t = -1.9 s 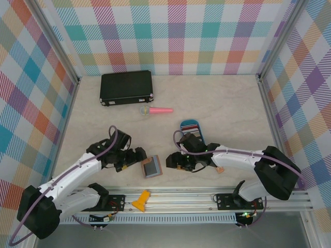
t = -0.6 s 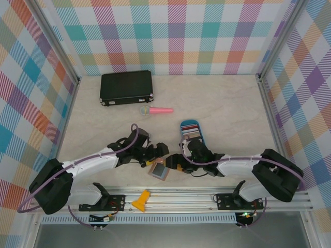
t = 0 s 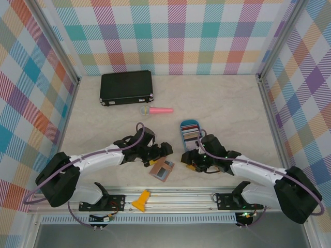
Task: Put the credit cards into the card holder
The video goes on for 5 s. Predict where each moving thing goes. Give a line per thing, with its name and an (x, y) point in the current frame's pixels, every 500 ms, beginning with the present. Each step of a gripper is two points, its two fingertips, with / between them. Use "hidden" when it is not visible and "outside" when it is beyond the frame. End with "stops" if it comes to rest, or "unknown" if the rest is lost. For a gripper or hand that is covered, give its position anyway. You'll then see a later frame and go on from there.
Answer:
pink leather card holder: (162, 169) (162, 169) (161, 170) (160, 168) (160, 167) (161, 166) (161, 166) (161, 166) (161, 166) (169, 144) (172, 110)
robot's left gripper: (157, 160)/(171, 154) (157, 161)/(171, 154) (154, 163)/(169, 156) (152, 165)/(166, 158) (155, 165)/(169, 157) (156, 165)/(169, 157) (157, 165)/(169, 157) (156, 164)/(167, 155) (157, 164)/(168, 155) (150, 157)/(162, 146) (156, 114)/(161, 107)
robot's right gripper: (181, 162)/(187, 165) (175, 168)/(176, 168) (173, 173)/(174, 173) (170, 170)/(171, 170) (169, 158)/(169, 158) (176, 160)/(185, 163) (167, 167)/(173, 170) (164, 168)/(170, 170) (161, 166)/(165, 168) (165, 162)/(166, 163) (179, 106)/(180, 106)

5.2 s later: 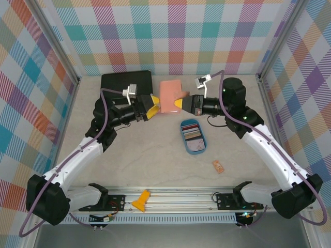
pink leather card holder: (171, 96) (168, 102) (167, 104) (169, 103) (174, 99) (167, 102) (162, 104) (161, 104) (162, 105) (161, 110) (161, 112)
robot's left gripper: (159, 107)/(160, 101) (162, 103)/(161, 100) (166, 105)/(166, 104) (169, 106)/(169, 106) (155, 101)/(158, 98) (148, 112)/(155, 101) (153, 106)/(154, 101) (155, 104)/(156, 103) (154, 104)/(155, 104) (154, 108)/(155, 108) (153, 111)/(154, 111)
robot's right gripper: (176, 104)/(176, 104) (173, 109)/(173, 109) (174, 112)/(177, 112) (171, 119)/(171, 118) (180, 109)/(181, 108) (176, 103)/(176, 101) (169, 103)/(169, 101) (172, 110)/(173, 98) (180, 132)/(183, 117) (178, 139)/(179, 125) (178, 142)/(179, 129)

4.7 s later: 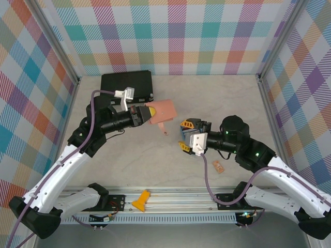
pink leather card holder: (161, 112) (162, 112) (162, 111) (163, 111) (163, 119) (164, 124) (165, 124) (166, 125) (168, 132) stops
robot's left gripper: (153, 110)/(154, 110) (154, 111)/(155, 111) (154, 110)/(155, 110) (155, 110)/(156, 110) (156, 118)/(157, 119) (157, 122)/(158, 123) (160, 120)/(160, 120) (161, 122)/(161, 123) (162, 130)/(162, 131) (162, 133)/(162, 134) (163, 133)/(163, 134)
robot's right gripper: (180, 141)/(181, 125) (177, 140)/(178, 128) (167, 145)/(166, 134) (165, 135)/(165, 131) (168, 128)/(168, 127) (167, 127)/(167, 127) (167, 124)/(167, 121) (168, 127)/(171, 109) (169, 134)/(170, 116) (169, 137)/(169, 127) (170, 137)/(169, 132)

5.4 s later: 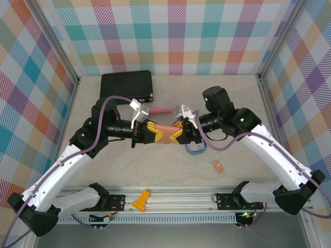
pink leather card holder: (168, 134) (169, 132) (171, 125) (171, 121) (172, 118) (173, 117) (173, 116) (168, 122) (164, 123) stops
robot's left gripper: (164, 133)/(164, 135) (165, 132)/(165, 134) (157, 118)/(163, 131) (157, 116)/(163, 123) (160, 117)/(162, 119) (164, 115)/(164, 115) (165, 117)/(165, 117) (160, 121)/(160, 122) stops
robot's right gripper: (170, 137)/(170, 133) (170, 137)/(170, 134) (171, 126)/(171, 124) (170, 123)/(170, 121) (168, 120)/(169, 118) (169, 120)/(170, 114) (171, 121)/(172, 114) (182, 136)/(185, 122) (169, 143)/(171, 132) (161, 141)/(163, 133) (162, 134)/(162, 133)

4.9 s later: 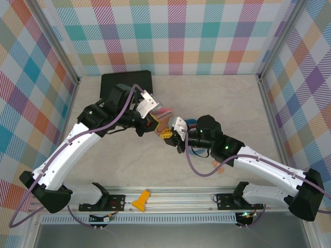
pink leather card holder: (164, 124) (164, 124) (165, 124) (165, 123) (166, 122) (168, 121) (170, 122) (172, 126) (173, 129) (173, 132) (165, 139)
robot's left gripper: (159, 123)/(159, 124) (159, 124)/(160, 124) (160, 124)/(160, 125) (160, 125)/(160, 125) (163, 123)/(163, 123) (164, 123)/(164, 123) (165, 124)/(165, 124) (167, 129)/(167, 129) (166, 131)/(166, 131) (166, 133)/(166, 133) (159, 137)/(159, 137)
robot's right gripper: (161, 135)/(161, 134) (165, 131)/(165, 131) (168, 129)/(168, 128) (168, 128)/(168, 127) (168, 125)/(171, 122) (168, 127)/(174, 120) (171, 126)/(179, 116) (173, 132)/(179, 119) (174, 132)/(177, 125) (173, 136)/(177, 124) (194, 114)/(205, 108)

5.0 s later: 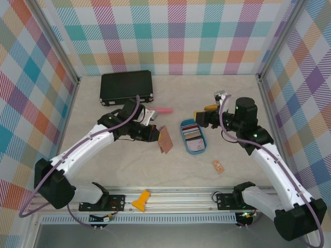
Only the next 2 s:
pink leather card holder: (165, 139) (159, 136) (153, 136) stops
robot's left gripper: (159, 137)/(159, 137) (152, 134)/(156, 133) (118, 122)/(136, 118) (101, 132)/(120, 131) (104, 126)/(122, 125)
robot's right gripper: (194, 114)/(205, 108) (194, 122)/(204, 121) (208, 111)/(223, 113) (219, 126)/(236, 127) (218, 121)/(235, 121)

